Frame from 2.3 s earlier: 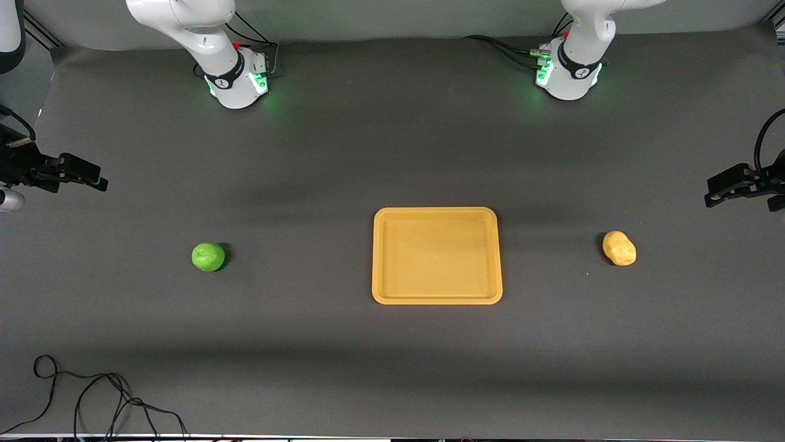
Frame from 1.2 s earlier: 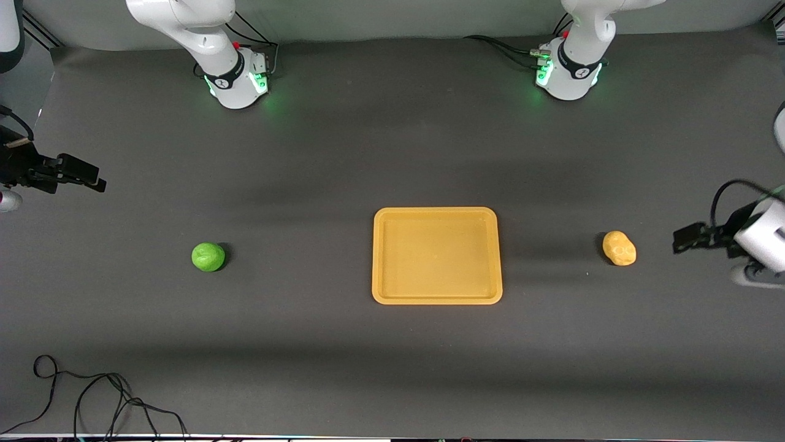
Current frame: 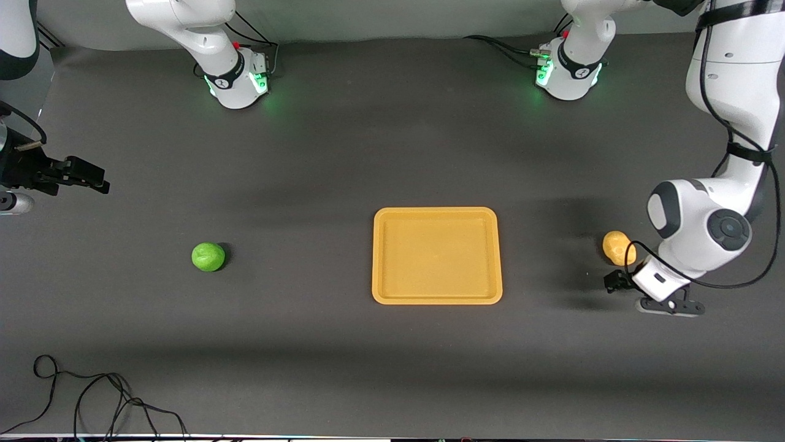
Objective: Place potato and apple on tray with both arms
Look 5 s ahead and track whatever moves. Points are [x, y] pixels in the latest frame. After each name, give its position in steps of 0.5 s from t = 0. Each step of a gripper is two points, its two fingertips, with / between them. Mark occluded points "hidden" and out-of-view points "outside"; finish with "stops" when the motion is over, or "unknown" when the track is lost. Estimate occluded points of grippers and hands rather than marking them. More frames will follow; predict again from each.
yellow potato: [619, 248] [619, 248] [619, 248] [613, 248] [607, 248] hidden hidden [469, 252] stops
robot's left gripper: [611, 290]/[647, 293] [621, 266]/[656, 270] [614, 255]/[647, 259] [603, 254]/[633, 258] [599, 256]/[623, 259] [550, 242]/[578, 243] [483, 249]/[509, 247] [457, 261]/[480, 259] [456, 265]/[479, 264] [453, 268]/[486, 265] [502, 264]/[543, 260]

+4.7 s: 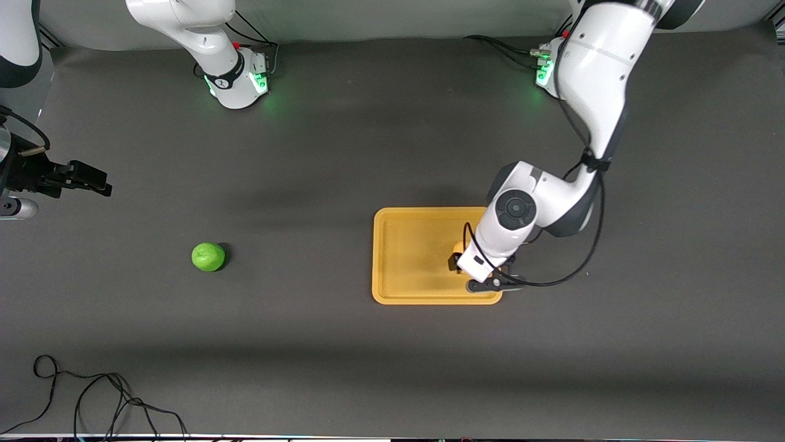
green apple: [208, 257] [208, 257] [208, 257] [208, 257] [208, 257] [194, 257] [176, 257] [182, 257] [304, 240] [402, 231] [426, 241]
robot's left gripper: [460, 271]/[493, 267] [549, 253]/[595, 252] [671, 213]/[725, 215] [704, 197]/[761, 196] [714, 193]/[769, 193] [719, 188]/[774, 190] stops
robot's right gripper: [62, 193]/[108, 192] [63, 195]/[109, 194] [105, 235]/[145, 233] [158, 259]/[193, 257] [183, 258]/[214, 257] [190, 255]/[220, 254] [183, 260]/[208, 259] [156, 256]/[188, 254] [296, 243]/[329, 247] [389, 225]/[420, 230] [411, 241]/[438, 245]

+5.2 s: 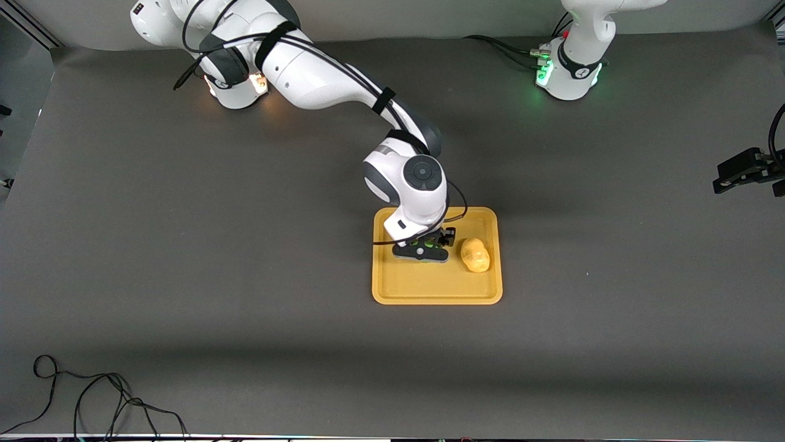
robot's left gripper: [718, 188]/[774, 191] [718, 188]/[774, 191] [718, 188]/[773, 191] [718, 188]/[774, 191] [720, 188]/[780, 191] [726, 190]/outside [727, 189]/outside [727, 189]/outside [720, 189]/[782, 188] [719, 189]/[781, 188] [713, 190]/[774, 188]
robot's right gripper: [411, 245]/[437, 248] [408, 250]/[434, 253] [406, 250]/[438, 254] [374, 244]/[413, 249] [240, 239]/[286, 241] [113, 209]/[160, 208] [57, 204]/[103, 205] [55, 204]/[101, 205] [55, 202]/[101, 203] [57, 198]/[103, 199] [59, 188]/[104, 189]

